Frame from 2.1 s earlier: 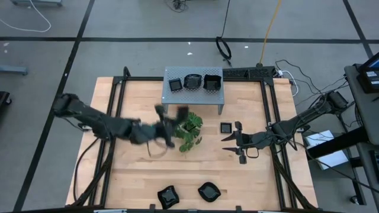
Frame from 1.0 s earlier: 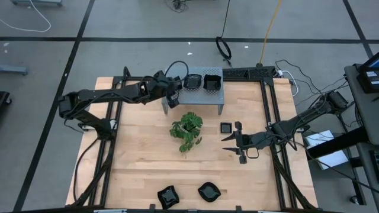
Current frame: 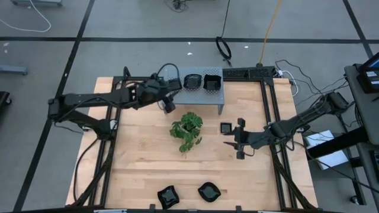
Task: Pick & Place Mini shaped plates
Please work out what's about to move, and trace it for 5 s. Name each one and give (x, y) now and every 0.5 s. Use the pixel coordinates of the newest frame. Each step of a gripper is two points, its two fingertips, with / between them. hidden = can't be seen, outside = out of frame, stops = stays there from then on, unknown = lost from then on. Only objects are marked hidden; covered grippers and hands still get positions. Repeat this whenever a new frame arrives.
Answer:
small black square dish: (226, 128) (226, 128) (226, 128) (227, 127) (217, 142) (199, 156) (189, 163) stops
robot's left gripper: (175, 85)/(179, 92) (182, 108)/(184, 114) (183, 115)/(184, 123) (182, 128)/(182, 135) (179, 142)/(178, 150) (176, 148)/(175, 156) (174, 151)/(173, 159) (178, 156)/(176, 164) (181, 163)/(178, 169) (188, 164)/(184, 169) (187, 161)/(185, 165)
robot's right gripper: (223, 142)/(224, 135) (224, 137)/(225, 131) (225, 134)/(226, 129) (225, 131)/(225, 130) (217, 146)/(217, 146) (200, 160)/(200, 160) (192, 169)/(191, 168) (197, 169)/(194, 162) (211, 152)/(210, 145) (225, 143)/(224, 137) (230, 138)/(230, 132)

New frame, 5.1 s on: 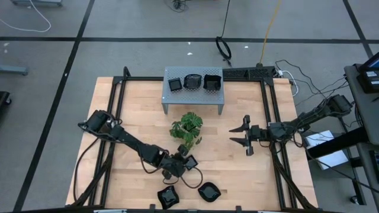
small black square dish: (190, 163) (192, 162) (193, 132) (192, 83) (175, 81) stops
robot's left gripper: (186, 162)/(185, 164) (186, 166)/(186, 166) (190, 137)/(190, 137) (183, 95)/(183, 95) (175, 86)/(175, 86) (175, 87)/(175, 87) (174, 85)/(176, 89) (182, 114)/(183, 120) (170, 156)/(171, 161) (163, 177)/(163, 183) (165, 185)/(164, 191)

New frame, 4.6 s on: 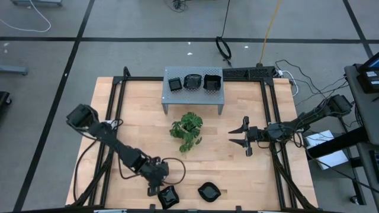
black wavy square bowl: (168, 197) (168, 197) (168, 198) (168, 197) (170, 190) (180, 170) (183, 165) stops
robot's left gripper: (164, 179)/(163, 185) (165, 184)/(165, 190) (165, 186)/(165, 192) (166, 187)/(166, 192) (170, 185)/(170, 185) (179, 165)/(179, 165) (183, 156)/(183, 158) (189, 161)/(188, 165) (189, 160)/(189, 164) (195, 140)/(195, 145) (195, 140)/(195, 145)

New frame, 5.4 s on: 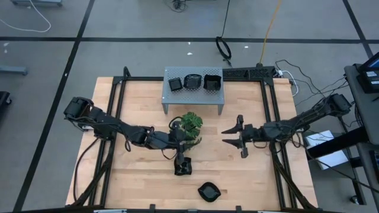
black wavy square bowl: (183, 166) (183, 166) (183, 166) (183, 166) (182, 167) (182, 166) (185, 161) (187, 156) (194, 142) (212, 96) (213, 80)
robot's left gripper: (196, 140)/(197, 144) (193, 142)/(193, 147) (183, 157)/(182, 163) (181, 160)/(180, 166) (181, 160)/(180, 166) (181, 160)/(180, 166) (181, 160)/(180, 166) (181, 160)/(180, 166) (181, 160)/(180, 165) (184, 148)/(183, 154) (187, 135)/(188, 141)
robot's right gripper: (223, 139)/(222, 133) (202, 157)/(201, 150) (195, 168)/(192, 163) (195, 170)/(192, 168) (191, 170)/(187, 168) (191, 170)/(188, 167) (189, 169)/(189, 169) (188, 176)/(188, 176) (196, 153)/(196, 153) (212, 100)/(212, 100) (213, 86)/(213, 86)

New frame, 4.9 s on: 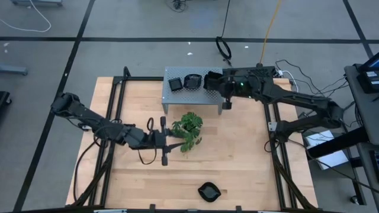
robot's left gripper: (187, 137)/(187, 143) (188, 129)/(189, 134) (189, 128)/(189, 133) (188, 128)/(189, 134) (188, 130)/(188, 135) (188, 132)/(188, 137) (186, 141)/(186, 146) stops
robot's right gripper: (213, 87)/(213, 87) (209, 85)/(209, 85) (209, 85)/(210, 82) (210, 98)/(211, 93) (214, 151)/(212, 145) (210, 175)/(207, 167) (205, 187)/(203, 179) (212, 190)/(209, 183) (208, 187)/(206, 179) (212, 186)/(210, 178) (211, 185)/(210, 179)

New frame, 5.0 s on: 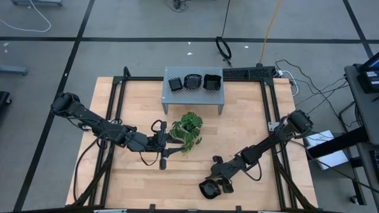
black leaf-shaped bowl: (210, 189) (213, 189) (213, 187) (208, 174) (202, 161) (199, 154) stops
robot's left gripper: (185, 143)/(185, 149) (185, 143)/(185, 149) (185, 143)/(185, 149) (185, 143)/(185, 149) (185, 143)/(185, 149) (185, 146)/(184, 151) (191, 154)/(189, 163) stops
robot's right gripper: (211, 185)/(210, 179) (211, 184)/(210, 181) (211, 183)/(210, 182) (205, 168)/(205, 168) (206, 144)/(206, 144) (208, 146)/(208, 141) (212, 154)/(210, 149) (209, 165)/(208, 160) (204, 164)/(202, 159) (203, 159)/(201, 155) (204, 157)/(203, 155)

